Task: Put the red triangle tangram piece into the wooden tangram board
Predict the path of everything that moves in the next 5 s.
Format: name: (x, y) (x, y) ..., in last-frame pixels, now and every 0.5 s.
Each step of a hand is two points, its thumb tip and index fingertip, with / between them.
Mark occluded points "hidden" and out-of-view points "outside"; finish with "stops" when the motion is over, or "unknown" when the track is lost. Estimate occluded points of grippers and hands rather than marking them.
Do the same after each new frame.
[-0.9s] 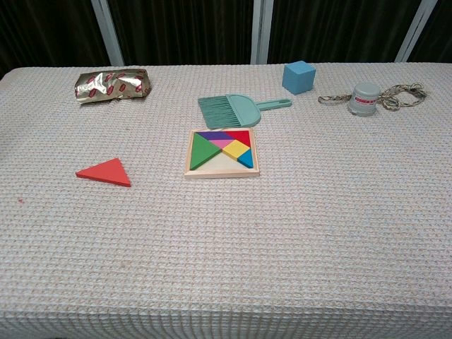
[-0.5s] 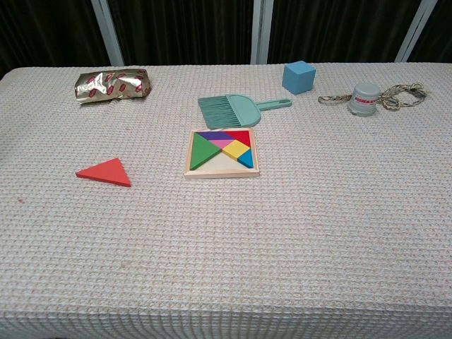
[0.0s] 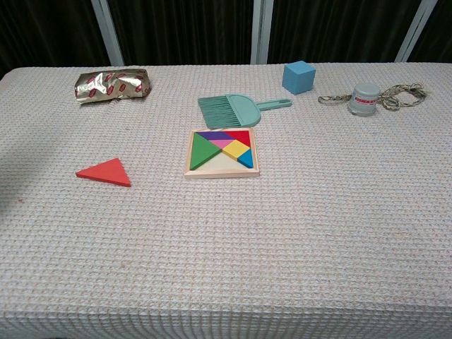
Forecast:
red triangle tangram piece: (108, 173) (108, 173) (108, 173) (108, 173) (108, 173) (110, 174) (116, 165) (129, 152) (164, 151) (187, 151) (208, 156)
left robot hand: outside (79, 196)/(112, 136) (96, 196)/(130, 143) (100, 191)/(131, 148) (101, 185)/(125, 155) (103, 184)/(124, 159) (110, 174)/(128, 150) (122, 162)/(138, 137) (160, 160)/(170, 136) (183, 159)/(191, 137) (206, 165)/(211, 142)

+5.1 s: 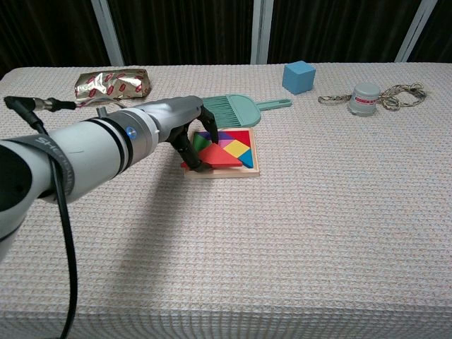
red triangle tangram piece: (213, 157) (215, 158) (219, 157) (220, 157) (220, 157) (220, 157) (220, 157) (220, 158) (220, 160) stops
left robot hand: (210, 167)/(215, 143) (213, 167)/(218, 143) (216, 164)/(223, 138) (209, 155)/(217, 125) (190, 149)/(197, 121) (182, 164)/(193, 135) (186, 179)/(202, 145) (189, 181)/(206, 144) (191, 187)/(208, 151) (190, 185)/(207, 148) (110, 122)/(131, 67)

